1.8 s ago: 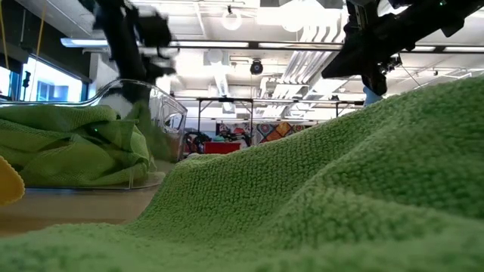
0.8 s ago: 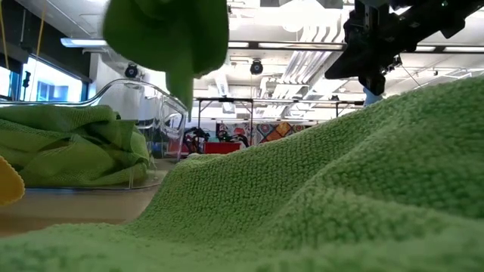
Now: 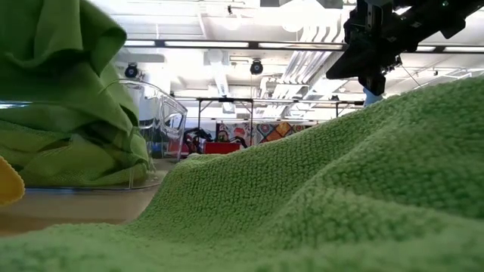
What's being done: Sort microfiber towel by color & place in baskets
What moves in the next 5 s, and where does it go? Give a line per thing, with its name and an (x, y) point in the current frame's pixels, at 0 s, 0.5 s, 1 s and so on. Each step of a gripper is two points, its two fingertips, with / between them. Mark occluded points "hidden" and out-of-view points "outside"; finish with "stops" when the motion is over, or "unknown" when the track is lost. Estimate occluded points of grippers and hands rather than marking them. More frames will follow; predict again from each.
green microfiber towel: (60, 60) (55, 73) (56, 89) (60, 109) (59, 110) (56, 107) (55, 107) (53, 108) (49, 110) stops
robot's left gripper: (77, 3)/(77, 3) (54, 37)/(54, 37) (63, 67)/(63, 67) (64, 128)/(64, 128) (62, 131)/(70, 131) (57, 100)/(72, 97) (92, 81)/(106, 75) (47, 139)/(62, 141) (42, 131)/(58, 133) (89, 63)/(104, 60) (173, 21)/(181, 9)

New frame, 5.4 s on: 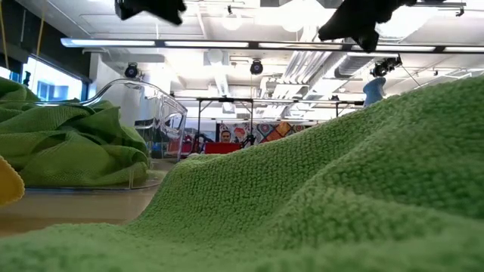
robot's left gripper: (183, 22)/(187, 12) (133, 50)/(131, 41) (111, 27)/(106, 15) (108, 24)/(102, 12) (114, 27)/(109, 16) (121, 41)/(118, 32) (137, 36)/(135, 25) (164, 23)/(164, 9) outside outside outside
robot's right gripper: (319, 47)/(319, 49) (304, 87)/(308, 90) (304, 166)/(321, 161) (320, 223)/(335, 214) (340, 189)/(341, 189) (379, 58)/(379, 58) outside outside outside outside outside

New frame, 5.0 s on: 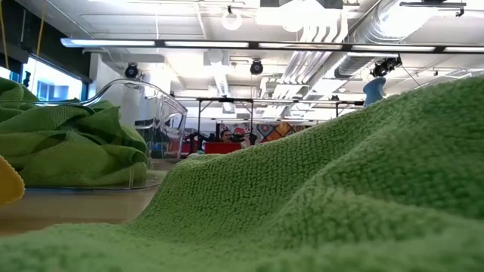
green microfiber towel: (310, 198) (310, 198) (310, 198) (295, 203) (275, 153) (210, 43) (102, 34) (92, 81) (104, 125) (105, 126) (104, 121)
robot's left gripper: outside (364, 12)/outside (367, 95)/(403, 68) (311, 250)/outside (227, 140)/(227, 140) outside outside (114, 72)/(114, 72) (112, 154)/(112, 154) (120, 150)/(119, 150) (119, 110)/(118, 107)
robot's right gripper: outside outside outside outside outside outside outside/(406, 4) outside/(352, 22) (317, 1)/(335, 29) (307, 10)/(326, 35) (315, 18)/(330, 41)

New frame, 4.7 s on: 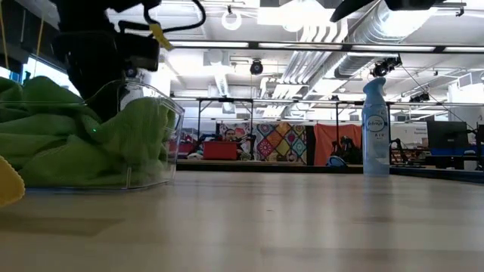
yellow microfiber towel: (9, 183) (9, 183) (9, 183) (9, 183) (9, 183) (9, 183) (14, 185) (91, 128) (216, 111) (353, 104) (463, 98)
robot's left gripper: (121, 139)/(119, 138) (123, 81)/(122, 74) (100, 11)/outside outside outside outside outside outside outside outside outside
robot's right gripper: (312, 17)/(330, 41) (309, 7)/(320, 31) outside outside/(99, 4) outside/(64, 148) outside/(6, 216) outside (111, 15)/(112, 16) outside outside outside

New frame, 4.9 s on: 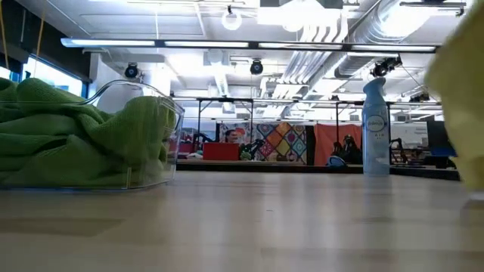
robot's left gripper: outside outside outside outside stops

